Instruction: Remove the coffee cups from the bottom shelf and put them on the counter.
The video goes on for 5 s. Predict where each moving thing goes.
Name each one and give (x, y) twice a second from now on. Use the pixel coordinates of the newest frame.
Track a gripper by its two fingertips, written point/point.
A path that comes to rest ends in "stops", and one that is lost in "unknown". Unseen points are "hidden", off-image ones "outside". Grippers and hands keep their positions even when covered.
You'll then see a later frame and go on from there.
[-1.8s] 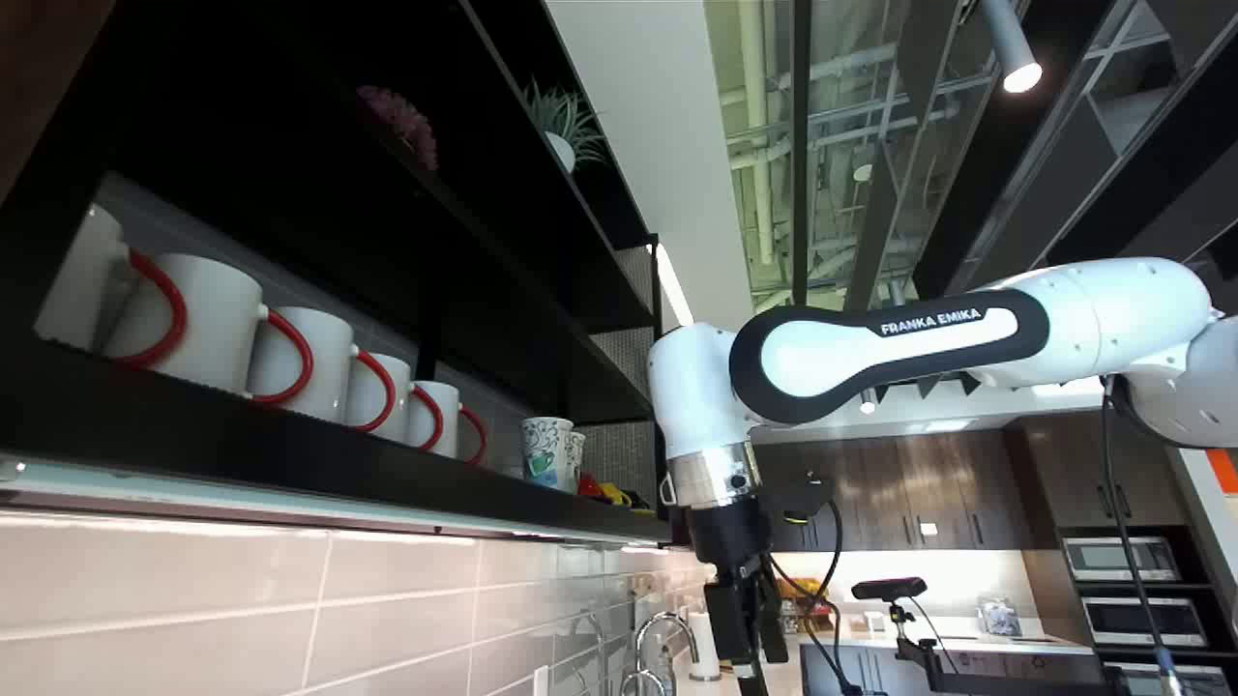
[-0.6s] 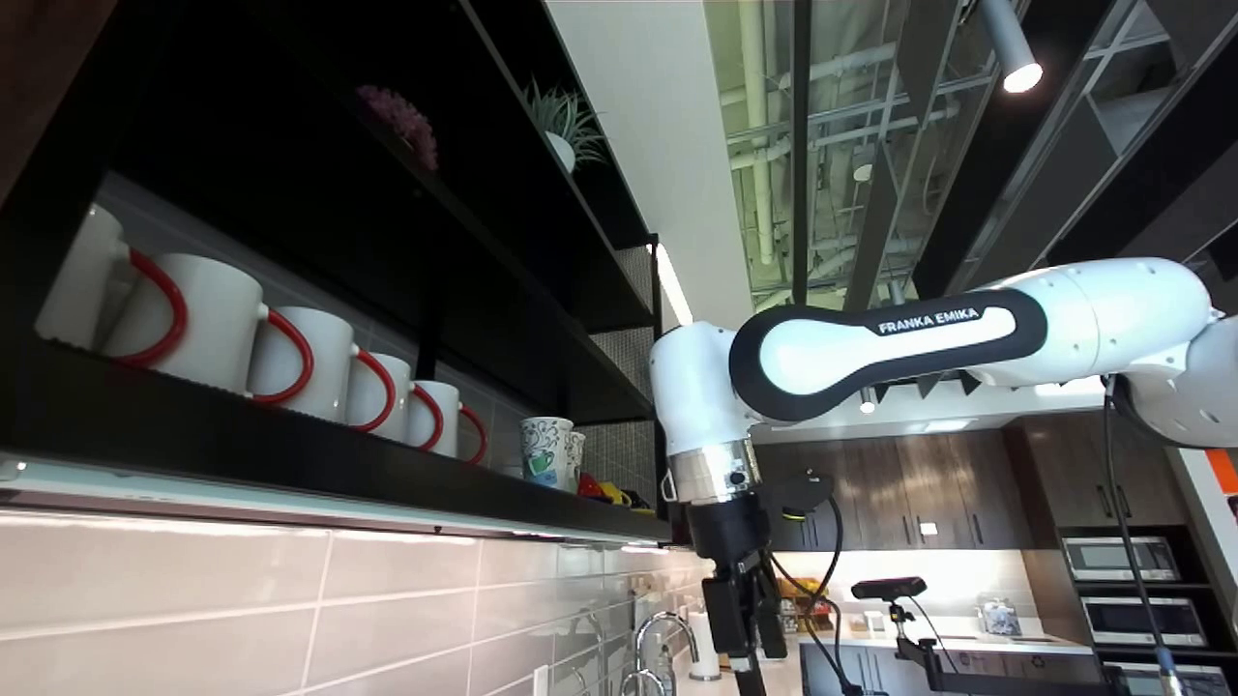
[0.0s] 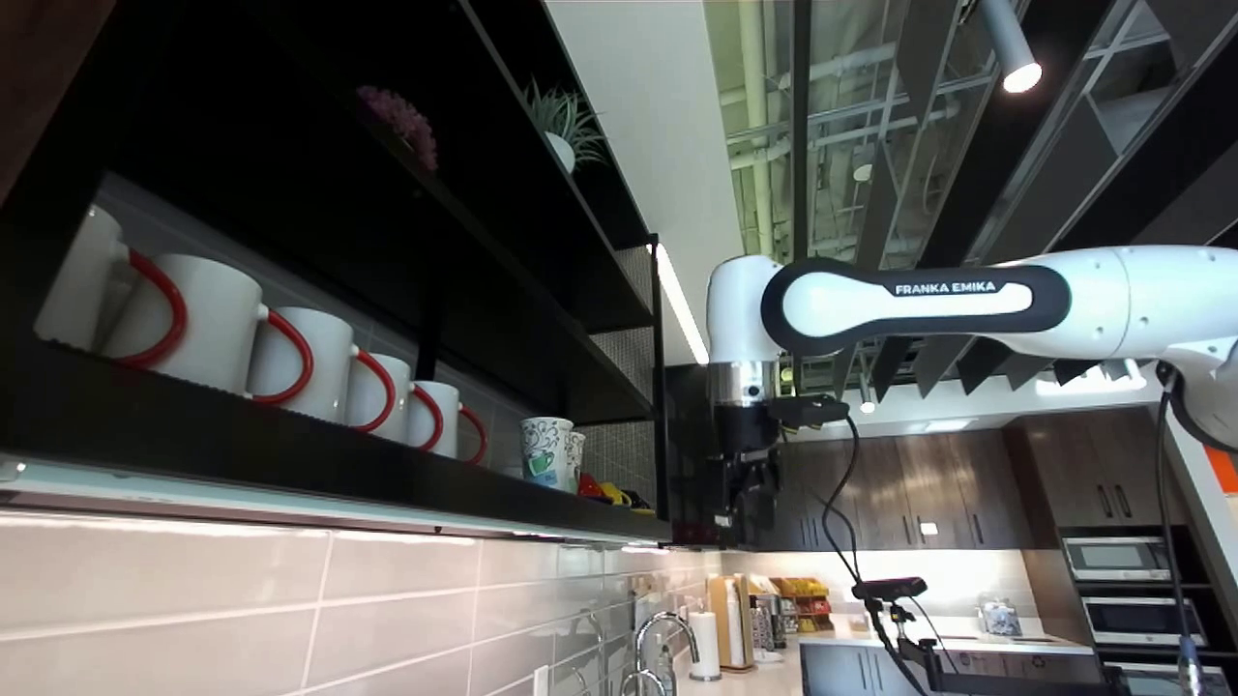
gripper: (765, 528)/(730, 545) (735, 442)/(700, 450) (734, 445)/(699, 453) (725, 440)/(689, 444) (683, 422)/(654, 411) (648, 410)/(629, 398) (640, 412)/(624, 402) (636, 415)/(618, 405) (613, 420)/(596, 407) (596, 418)/(579, 406) (582, 425)/(565, 415)

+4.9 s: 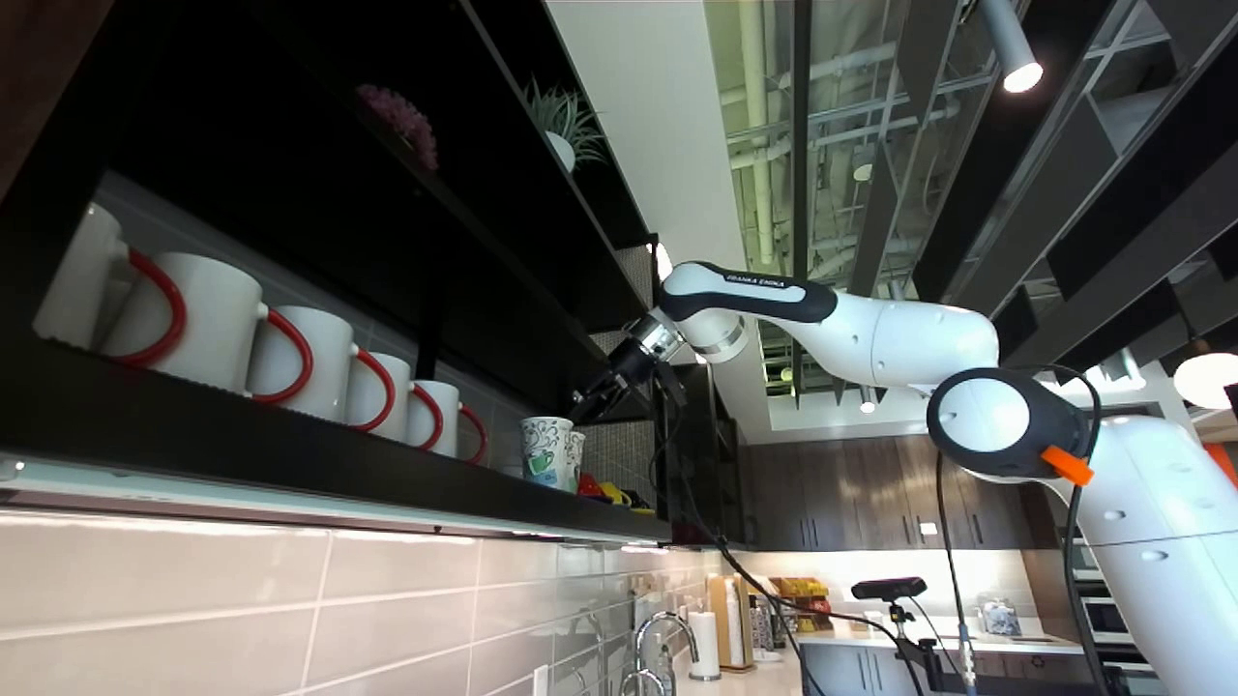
patterned paper coffee cup: (547, 456) (547, 456) (550, 455) (553, 454) (559, 455) (563, 455) (578, 454) (594, 454) (619, 481) (637, 505) (651, 556)
patterned paper coffee cup: (563, 466) (563, 466) (566, 466) (569, 466) (572, 467) (576, 466) (594, 469) (612, 472) (640, 499) (657, 522) (670, 570)
gripper: (584, 424)/(567, 414) (576, 432)/(559, 423) (581, 440)/(566, 431) (580, 443)/(567, 436) (573, 444)/(568, 441) (573, 438)/(572, 438) (588, 424)/(586, 423) (608, 421)/(606, 420) (630, 471)/(629, 469) (651, 492)/(649, 491) (656, 528)/(654, 528)

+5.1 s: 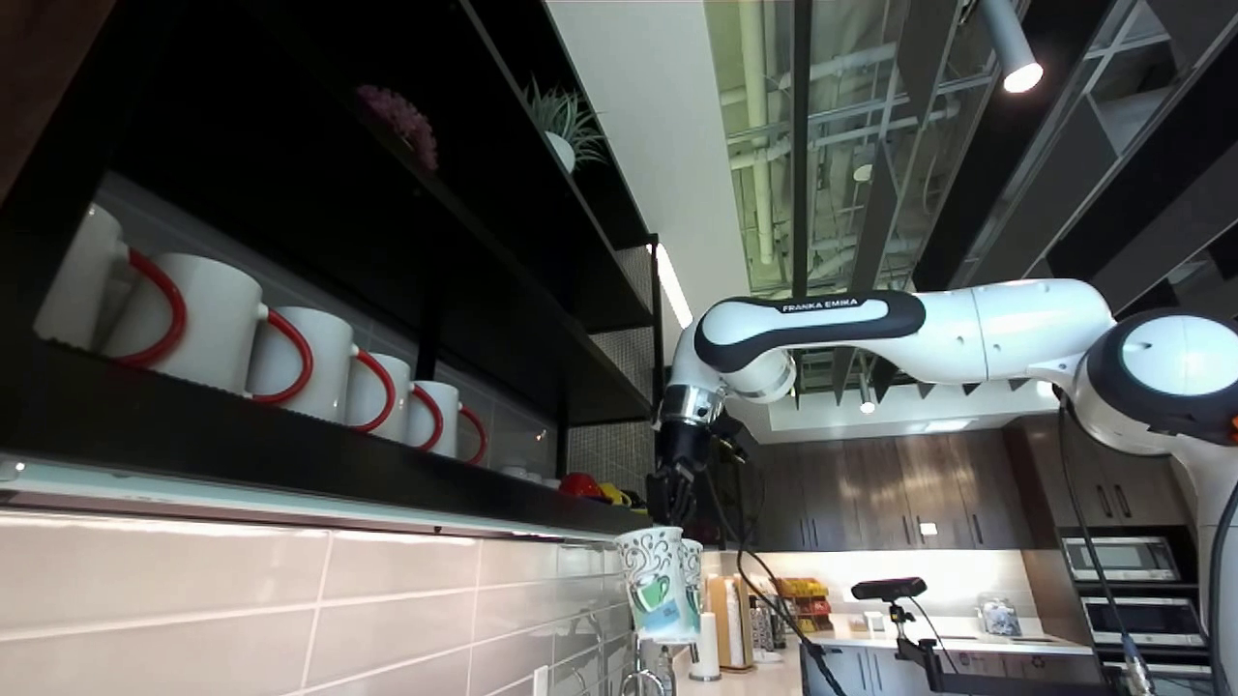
patterned paper coffee cup: (656, 580) (663, 685) hidden hidden hidden hidden hidden hidden hidden hidden hidden
patterned paper coffee cup: (675, 592) (679, 686) hidden hidden hidden hidden hidden hidden hidden hidden hidden
gripper: (661, 556)/(659, 556) (666, 653)/(665, 654) outside outside outside outside outside outside outside outside outside

